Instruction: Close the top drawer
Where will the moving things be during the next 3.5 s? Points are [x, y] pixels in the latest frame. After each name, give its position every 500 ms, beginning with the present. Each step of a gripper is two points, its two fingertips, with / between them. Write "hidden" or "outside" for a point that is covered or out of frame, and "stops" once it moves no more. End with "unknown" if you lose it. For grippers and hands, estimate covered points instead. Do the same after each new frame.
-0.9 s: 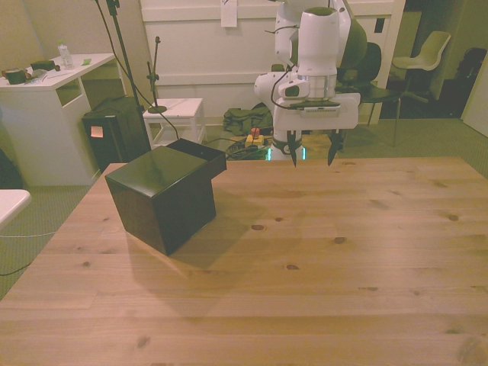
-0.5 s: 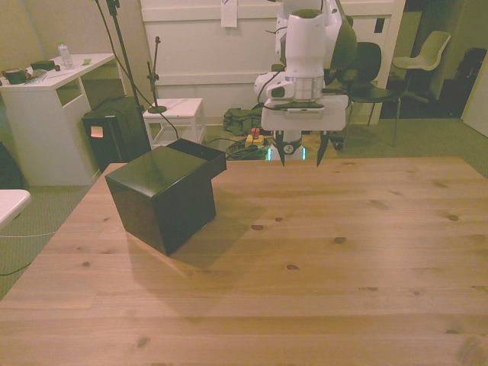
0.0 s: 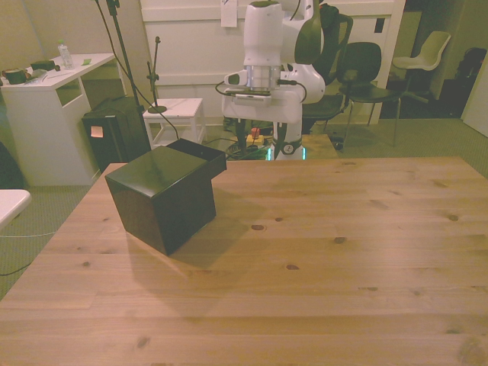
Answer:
black top drawer: [180, 167] [180, 167] [180, 167] [179, 168] [177, 169] [172, 172] [166, 176] [160, 179]
gripper: [243, 151]/[271, 156] [226, 149]/[253, 153] [220, 146]/[246, 150] [214, 144]/[233, 147] [205, 146]/[210, 147] [194, 148]/[194, 149] [184, 150]/[184, 150] [180, 149]/[180, 149]

